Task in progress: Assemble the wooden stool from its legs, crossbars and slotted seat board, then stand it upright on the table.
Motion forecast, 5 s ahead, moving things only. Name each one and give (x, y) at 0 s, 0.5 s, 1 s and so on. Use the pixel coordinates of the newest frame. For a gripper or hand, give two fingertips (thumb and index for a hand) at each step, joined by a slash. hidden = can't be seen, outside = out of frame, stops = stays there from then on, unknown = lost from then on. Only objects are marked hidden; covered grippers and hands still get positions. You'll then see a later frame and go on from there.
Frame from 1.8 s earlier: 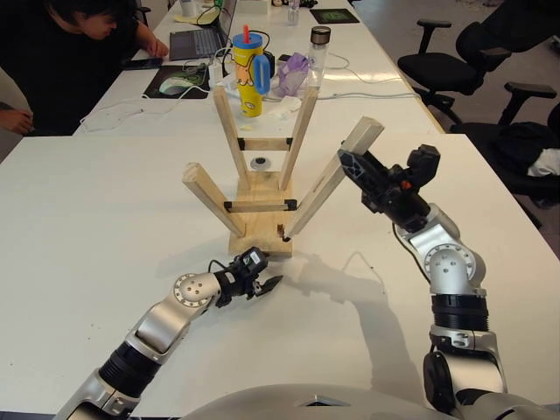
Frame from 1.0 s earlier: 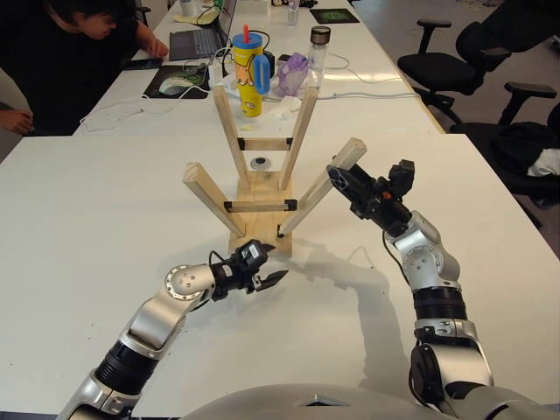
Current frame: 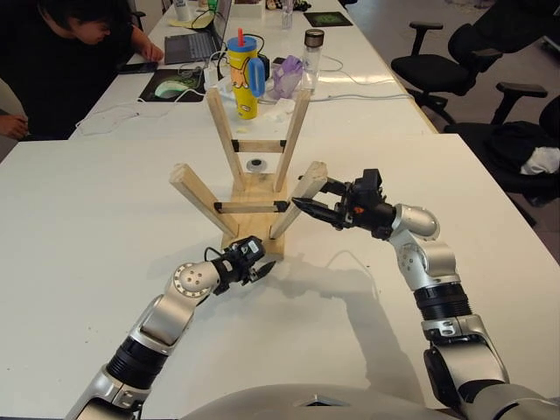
wooden stool: (250, 184) (249, 183) (251, 180) (247, 174) (249, 176) (249, 176) (261, 181) (252, 167) (245, 178) (241, 192) (245, 192)
wooden stool leg: (297, 200) (289, 199) (289, 196) (287, 189) (289, 191) (288, 190) (279, 208) (266, 191) (260, 203) (258, 220) (264, 220)
left gripper: (262, 241)/(276, 261) (262, 239)/(275, 257) (266, 235)/(279, 251) (265, 229)/(279, 244) (266, 229)/(280, 246) (265, 230)/(277, 248) (260, 236)/(269, 258) (246, 224)/(258, 243) (240, 236)/(244, 258) (236, 254)/(232, 281) (229, 267)/(228, 299)
right gripper: (291, 199)/(299, 177) (278, 207)/(287, 186) (282, 199)/(294, 180) (302, 131)/(318, 119) (250, 117)/(270, 112) (279, 162)/(294, 153) (273, 183)/(285, 167) (252, 236)/(266, 221) (273, 231)/(288, 219) (294, 211)/(309, 201) (275, 201)/(288, 188)

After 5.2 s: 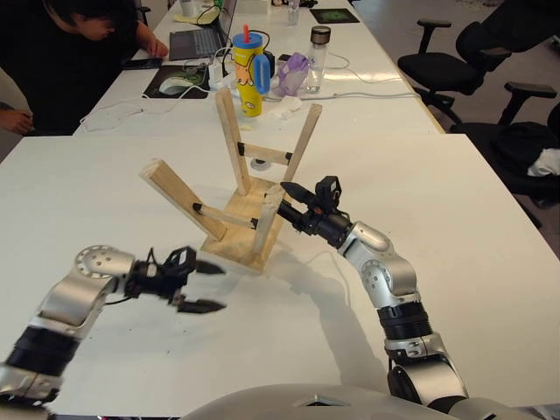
wooden stool: (246, 192) (249, 194) (288, 192) (298, 201) (299, 204) (298, 205) (294, 208) (291, 211) (287, 214) (281, 215) (274, 215)
wooden stool leg: (267, 220) (245, 230) (249, 223) (239, 223) (238, 227) (238, 229) (234, 232) (229, 235) (225, 225) (222, 198) (220, 188)
left gripper: (226, 272)/(227, 306) (212, 255)/(218, 282) (224, 227)/(237, 251) (222, 226)/(236, 249) (216, 237)/(233, 258) (214, 246)/(230, 262) (217, 255)/(228, 266) (220, 264)/(226, 270) (220, 273)/(222, 276) (212, 269)/(213, 272) (198, 260)/(201, 268)
right gripper: (267, 197)/(280, 183) (247, 210)/(256, 190) (259, 212)/(277, 203) (256, 226)/(274, 217) (287, 259)/(305, 250) (334, 284)/(350, 276) (339, 277)/(349, 271) (344, 271)/(348, 266) (349, 263)/(350, 260) (353, 250)/(355, 246) (355, 252)/(360, 245)
human hand on the left: (31, 113)/(32, 126) (33, 113)/(35, 126) (35, 112)/(37, 125) (33, 113)/(35, 126) (32, 114)/(34, 127) (32, 115)/(34, 128) (32, 115)/(33, 129) (31, 116)/(33, 129) (31, 116)/(33, 129) (62, 92)/(64, 104) (105, 50)/(109, 54)

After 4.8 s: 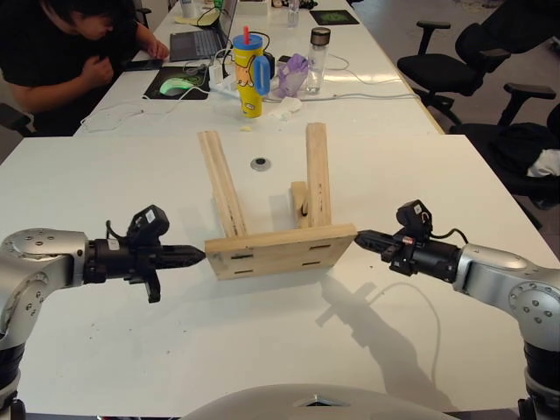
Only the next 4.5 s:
wooden stool: (276, 214) (271, 217) (271, 217) (271, 217) (278, 207) (195, 149) (141, 115) (137, 118) stops
wooden stool leg: (222, 186) (217, 191) (217, 191) (217, 191) (224, 178) (152, 154) (108, 147) (109, 158) stops
left gripper: (205, 254)/(206, 256) (189, 269)/(194, 285) (204, 252)/(214, 278) (213, 251)/(226, 276) (220, 241)/(232, 255) (143, 152)/(153, 167) (92, 100)/(106, 119) (142, 140)/(154, 149) (195, 149)/(223, 151) (185, 137)/(219, 136)
right gripper: (354, 238)/(357, 233) (357, 272)/(364, 262) (342, 274)/(358, 254) (333, 278)/(353, 252) (331, 276)/(352, 251) (326, 273)/(348, 250) (320, 271)/(343, 249) (314, 272)/(336, 250) (313, 198)/(353, 188) (311, 147)/(352, 144)
human hand on the left: (107, 59)/(111, 69) (103, 37)/(106, 31) (109, 34)/(113, 29) (109, 33)/(115, 33) outside outside outside outside outside (175, 82)/(181, 79)

